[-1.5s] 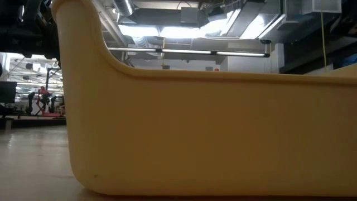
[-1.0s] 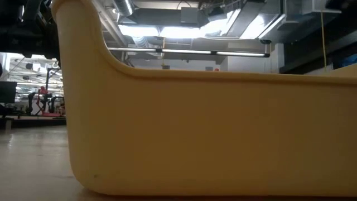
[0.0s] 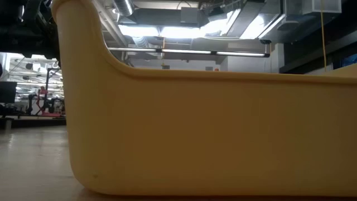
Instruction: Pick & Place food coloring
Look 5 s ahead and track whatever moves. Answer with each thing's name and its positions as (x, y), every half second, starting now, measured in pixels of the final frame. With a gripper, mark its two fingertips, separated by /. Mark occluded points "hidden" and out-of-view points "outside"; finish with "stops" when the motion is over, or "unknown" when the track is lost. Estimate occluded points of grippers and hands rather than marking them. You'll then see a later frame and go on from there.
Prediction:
yellow plastic bin: (206, 123) (206, 123) (206, 123) (206, 123) (206, 123) (206, 123) (210, 123) (211, 123) stops
dark green food coloring bottle: hidden hidden hidden hidden (322, 20) (330, 103) hidden hidden hidden hidden hidden
robot's right gripper: outside outside outside outside (339, 46)/(317, 58) (351, 137)/(331, 134) (350, 160)/(331, 154) outside/(336, 155) outside/(333, 110) outside/(266, 3) outside

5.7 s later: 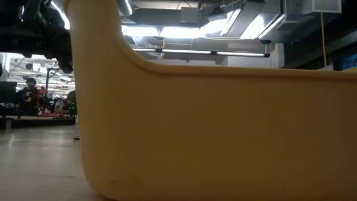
robot's right gripper: outside (220, 10)/(218, 13) (217, 55)/(214, 57) (211, 78)/(209, 80) (213, 97)/(211, 99) (210, 106)/(206, 106) (209, 116)/(206, 116) (209, 127)/(206, 126) (207, 128)/(205, 127) (206, 125)/(205, 125) (206, 125)/(206, 124)

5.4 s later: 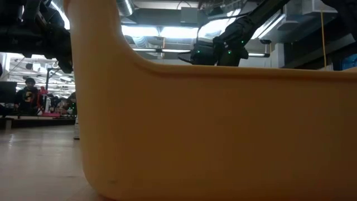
yellow plastic bin: (214, 123) (214, 123) (214, 123) (214, 123) (214, 123) (214, 123) (214, 123) (214, 123) (214, 123) (214, 121) (216, 115)
dark food coloring bottle: hidden hidden (239, 48) (249, 18) hidden (242, 7) (252, 42) (258, 71) hidden hidden hidden
robot's right gripper: (208, 122)/(208, 122) (217, 96)/(216, 97) (234, 55)/(232, 58) (250, 18)/(246, 24) outside (244, 10)/(238, 18) (254, 55)/(246, 60) (262, 107)/(255, 108) (265, 126)/(257, 126) (257, 129)/(251, 127) (257, 137)/(251, 135)

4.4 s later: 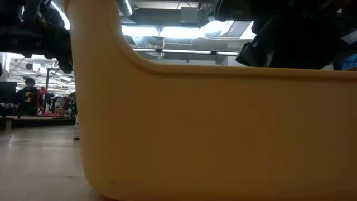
yellow plastic bin: (214, 123) (215, 114) (221, 121) (224, 123) stops
robot's right gripper: (257, 127)/(251, 126) (255, 136)/(249, 134) (269, 142)/(262, 140) (272, 142)/(262, 139) (271, 99)/(261, 100) (247, 28)/(241, 33) (233, 12)/(225, 18) (207, 23)/(199, 26) (195, 25)/(187, 26) (191, 50)/(171, 50) (191, 89)/(169, 89)

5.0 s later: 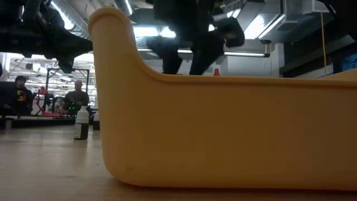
purple food coloring bottle: hidden hidden hidden hidden hidden hidden (162, 63) (178, 42) (195, 17) hidden (250, 45)
robot's right gripper: (191, 89)/(169, 89) (193, 111)/(171, 111) (181, 118)/(161, 117) (188, 133)/(167, 131) (183, 133)/(168, 131) (173, 119)/(164, 118) (153, 54)/(146, 54) (182, 39)/(176, 42) (199, 17)/(193, 23) outside (259, 62)/(249, 68)

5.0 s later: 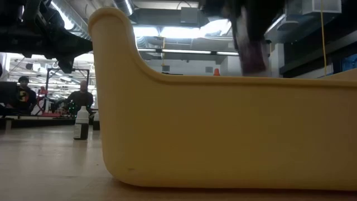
robot's left gripper: (95, 46)/(95, 45) (95, 46)/(95, 45) (95, 46)/(95, 45) (95, 46)/(95, 45) (95, 46)/(95, 45) (95, 46)/(95, 45) (95, 46)/(95, 45) (97, 44)/(97, 43) (93, 34)/(93, 33) (99, 23)/(99, 22) (98, 68)/(100, 67)
robot's right gripper: (259, 62)/(249, 68) (283, 144)/(271, 140) (281, 152)/(269, 147) (293, 154)/(280, 148) (296, 136)/(273, 131) outside outside outside outside outside outside

